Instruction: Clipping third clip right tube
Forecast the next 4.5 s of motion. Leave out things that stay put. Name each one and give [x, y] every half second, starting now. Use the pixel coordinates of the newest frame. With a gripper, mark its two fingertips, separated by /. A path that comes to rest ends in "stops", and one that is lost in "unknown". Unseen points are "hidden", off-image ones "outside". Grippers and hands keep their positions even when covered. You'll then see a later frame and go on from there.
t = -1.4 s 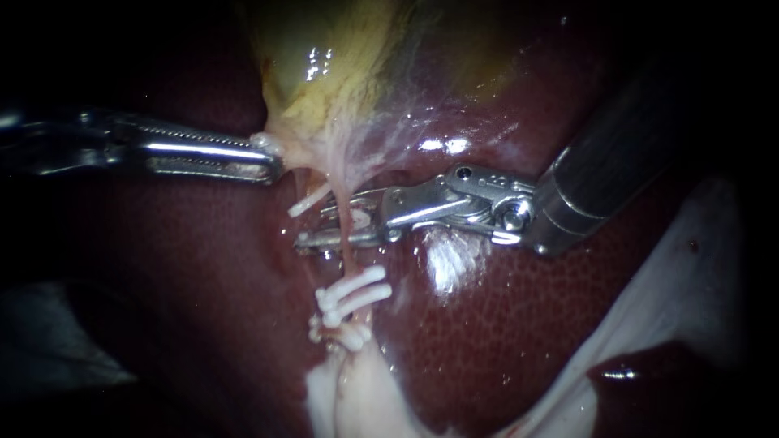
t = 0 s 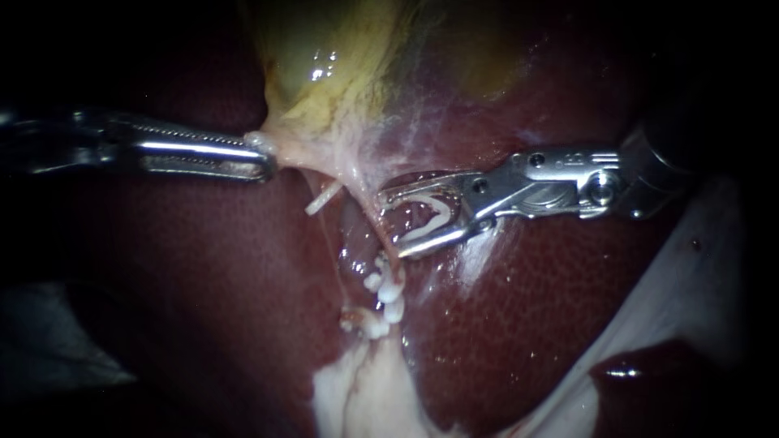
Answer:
white surgical clip: [419, 221] [455, 229] [480, 226] [467, 229] [430, 232] [391, 236] [353, 243] [343, 242] stops
right gripper: [381, 200]/[396, 253] [411, 202]/[422, 262] [435, 200]/[446, 259] [425, 202]/[436, 264] [389, 207]/[396, 263] [351, 212]/[356, 265] [313, 219]/[318, 271] [302, 218]/[308, 270] [297, 224]/[302, 264] [295, 234]/[299, 256]

